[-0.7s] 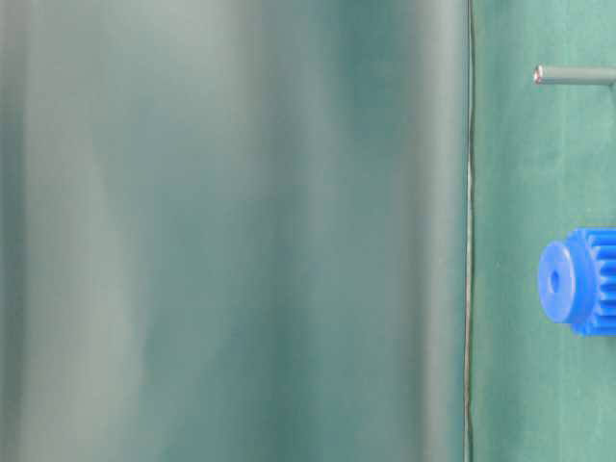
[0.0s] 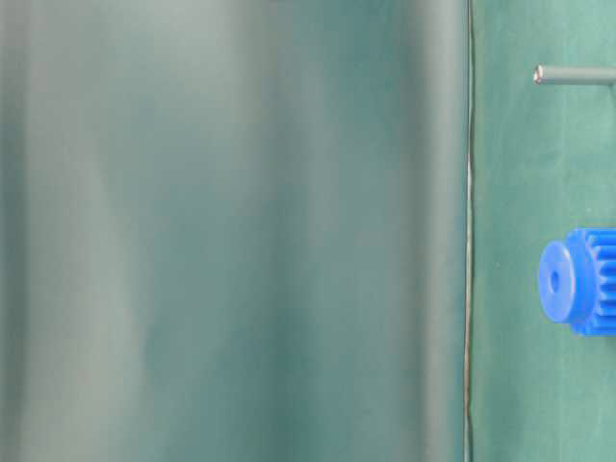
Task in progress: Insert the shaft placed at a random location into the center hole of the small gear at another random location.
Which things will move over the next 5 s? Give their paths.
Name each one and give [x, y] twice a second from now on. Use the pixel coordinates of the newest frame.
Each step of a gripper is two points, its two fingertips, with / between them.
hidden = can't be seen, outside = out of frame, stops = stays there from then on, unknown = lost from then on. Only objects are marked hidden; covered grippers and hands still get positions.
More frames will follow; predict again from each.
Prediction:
silver metal shaft: [576, 75] [576, 75] [576, 75] [539, 81] [502, 86] [489, 143] [483, 213] [488, 251] [500, 263] [513, 276] [519, 282]
black robot gripper: outside outside [572, 88]/[532, 89] [524, 94]/[498, 93] [475, 101]/[464, 98] [461, 158]/[453, 154] [456, 229]/[449, 225] [461, 268]/[454, 263] [474, 283]/[466, 277] [486, 297]/[478, 291] [492, 304]/[483, 297]

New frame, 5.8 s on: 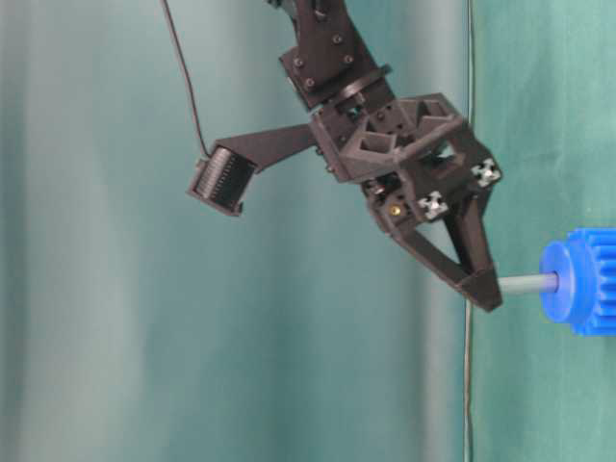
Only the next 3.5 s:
silver metal shaft: [520, 284] [545, 285] [570, 285] [579, 285] stops
black robot gripper: [493, 305]/[484, 298] [518, 306]/[509, 300] [542, 304]/[531, 299] [536, 301]/[523, 295] [503, 299]/[485, 290] [470, 297]/[448, 284] [450, 250]/[428, 242] [430, 202]/[409, 199]

